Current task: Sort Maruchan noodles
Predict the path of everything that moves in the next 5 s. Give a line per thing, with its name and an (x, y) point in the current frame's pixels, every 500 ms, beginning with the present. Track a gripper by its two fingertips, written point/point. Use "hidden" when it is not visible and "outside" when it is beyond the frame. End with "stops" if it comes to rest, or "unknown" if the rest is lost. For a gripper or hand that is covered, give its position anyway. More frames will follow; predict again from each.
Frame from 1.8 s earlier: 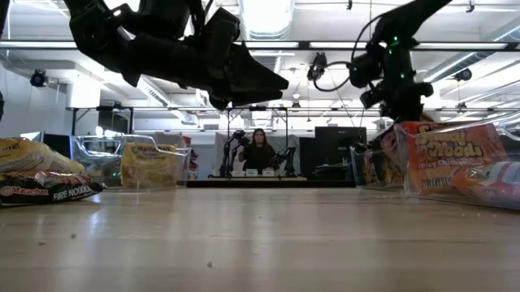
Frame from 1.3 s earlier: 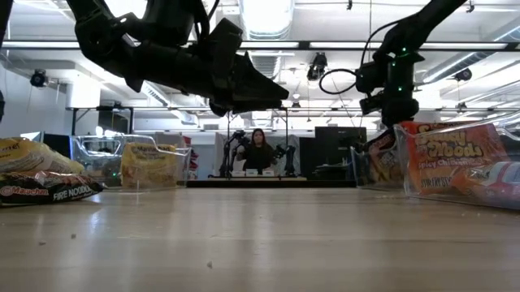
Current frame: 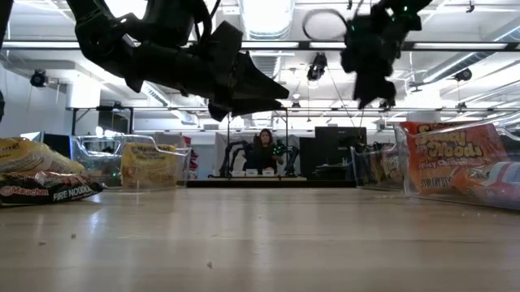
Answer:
yellow Maruchan ramen packet: (28, 159) (28, 159) (28, 159) (28, 159) (32, 164) (91, 162) (120, 160) (138, 157) (170, 156) (200, 157) (183, 170)
black Maruchan Fire Noodle packet: (34, 188) (34, 188) (34, 188) (34, 188) (33, 189) (90, 192) (119, 193) (137, 194) (166, 195) (196, 196) (206, 194)
robot's left gripper: (279, 106)/(286, 95) (235, 152)/(241, 142) (124, 131)/(128, 124) (44, 130)/(48, 134) (34, 155)/(35, 161) (132, 148)/(132, 148) (160, 122)/(162, 125) (88, 157)/(91, 162) (158, 162)/(163, 158) (179, 169)/(183, 167) (182, 135)/(185, 126)
robot's right gripper: (352, 107)/(356, 114) (312, 76)/(311, 85) (301, 63)/(300, 76) (291, 91)/(290, 101) (292, 91)/(291, 102) (293, 94)/(292, 103) (294, 87)/(292, 98) (263, 93)/(265, 102) (207, 135)/(212, 141) (178, 143)/(185, 152) (224, 189)/(229, 188)

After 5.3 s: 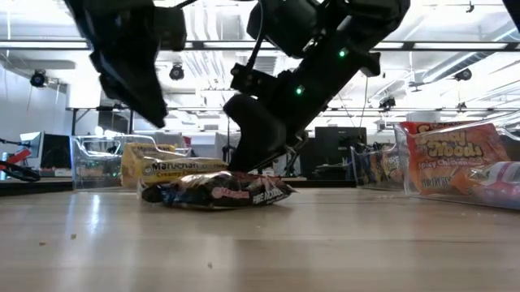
yellow Maruchan ramen packet: (184, 174) (181, 174) (182, 178) (183, 176) (184, 176) (184, 176) (184, 176) (184, 176) (184, 176) (186, 174) (193, 167)
robot's left gripper: (161, 127)/(163, 117) (150, 153)/(159, 147) (131, 153)/(142, 138) (122, 175)/(137, 158) (132, 177)/(149, 154) (135, 176)/(156, 149) (146, 194)/(168, 166) (149, 196)/(171, 166) (159, 194)/(183, 167) (167, 186)/(184, 165) (172, 179)/(185, 164)
robot's right gripper: (230, 185)/(236, 183) (203, 149)/(209, 150) (208, 175)/(211, 175) (223, 194)/(225, 193) (225, 196)/(227, 195) (224, 196)/(226, 194) (224, 196)/(225, 194) (223, 196)/(225, 194) (222, 196)/(224, 194) (222, 196)/(223, 194) (232, 157)/(234, 156)

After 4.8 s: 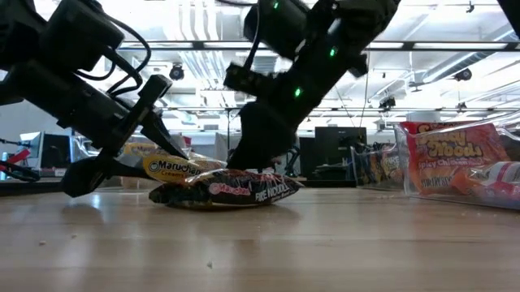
yellow Maruchan ramen packet: (190, 172) (197, 161) (218, 131) (227, 112) (233, 90) (235, 73) (235, 76) (254, 98) (269, 115) (268, 119) (257, 105)
robot's left gripper: (171, 181)/(184, 165) (181, 167)/(190, 155) (199, 135)/(203, 129) (208, 115)/(207, 108) (213, 95)/(212, 87) (216, 78)/(214, 71) (217, 79)/(215, 67) (215, 81)/(216, 71) (221, 70)/(220, 62) (253, 81)/(254, 80) (257, 100)/(260, 100)
robot's right gripper: (226, 182)/(228, 180) (246, 147)/(249, 146) (259, 92)/(262, 100) (259, 82)/(259, 92) (256, 79)/(257, 90) (253, 74)/(255, 86) (255, 77)/(255, 84) (267, 91)/(267, 96) (291, 115)/(288, 117) (286, 124)/(283, 124) (275, 101)/(271, 101)

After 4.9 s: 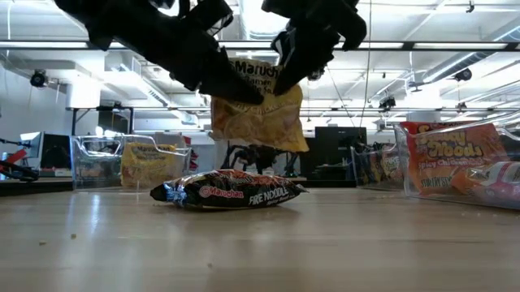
yellow Maruchan ramen packet: (258, 105) (257, 102) (255, 105) (211, 110) (172, 119) (154, 142) (153, 158) (152, 164) (142, 165) stops
robot's left gripper: (257, 99)/(260, 100) (258, 100)/(259, 100) (254, 101)/(256, 101) (207, 101)/(209, 102) (170, 116)/(173, 118) (146, 138)/(150, 140) (148, 155)/(153, 157) (148, 156)/(155, 161) (146, 143)/(153, 149) (133, 150)/(137, 155) (141, 150)/(143, 152)
robot's right gripper: (275, 103)/(271, 103) (276, 101)/(271, 101) (304, 88)/(298, 90) (316, 98)/(311, 98) (329, 105)/(323, 104) (343, 111)/(336, 110) (347, 121)/(340, 119) (341, 122)/(334, 120) stops

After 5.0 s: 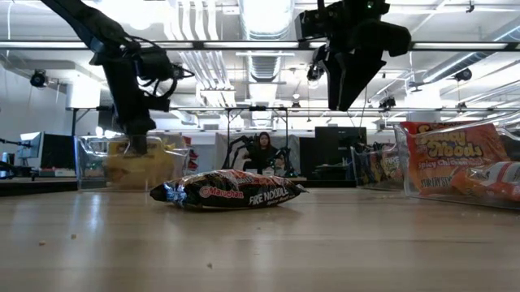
yellow Maruchan ramen packet: (141, 165) (147, 164) (150, 159) (149, 157) (149, 164) (149, 164) (143, 173) (137, 178) stops
robot's left gripper: (141, 150)/(143, 152) (150, 153)/(150, 155) (153, 142)/(154, 144) (152, 143)/(153, 143) (148, 151)/(149, 152) (146, 146)/(148, 148) (160, 124)/(163, 126) (186, 124)/(188, 120) (200, 117)/(201, 112) (191, 85)/(193, 73) (186, 119)/(193, 111)
robot's right gripper: (339, 122)/(331, 120) (339, 122)/(331, 120) (339, 122)/(331, 120) (337, 122)/(328, 119) (340, 121)/(330, 120) (339, 122)/(328, 121) (337, 123)/(328, 122) (320, 149)/(316, 149) (276, 132)/(273, 138) (239, 137)/(247, 144) (226, 200)/(238, 193)

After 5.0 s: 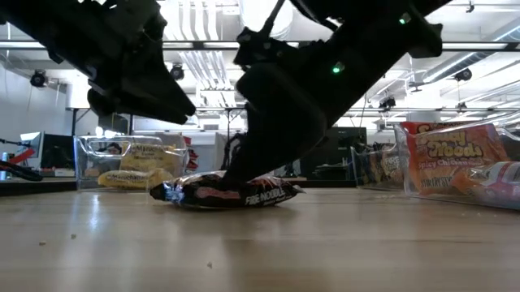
black Maruchan Fire Noodle packet: (226, 190) (231, 182) (224, 187) (221, 189) (230, 185) (233, 183) (232, 182) (230, 178) (229, 175) (231, 176) (235, 175)
robot's left gripper: (186, 119)/(193, 111) (185, 110)/(191, 103) (175, 120)/(176, 116) (162, 132)/(166, 130) (175, 129)/(182, 121) (161, 158)/(171, 146) (162, 174)/(181, 154) (175, 195)/(196, 173) (204, 187)/(221, 158) (207, 183)/(219, 161) (213, 171)/(220, 158)
robot's right gripper: (226, 200)/(238, 193) (243, 231)/(252, 219) (227, 183)/(236, 176) (233, 196)/(246, 187) (260, 217)/(270, 204) (266, 223)/(274, 209) (265, 223)/(270, 208) (267, 235)/(266, 217) (268, 236)/(266, 222) (272, 214)/(270, 203) (288, 206)/(285, 196)

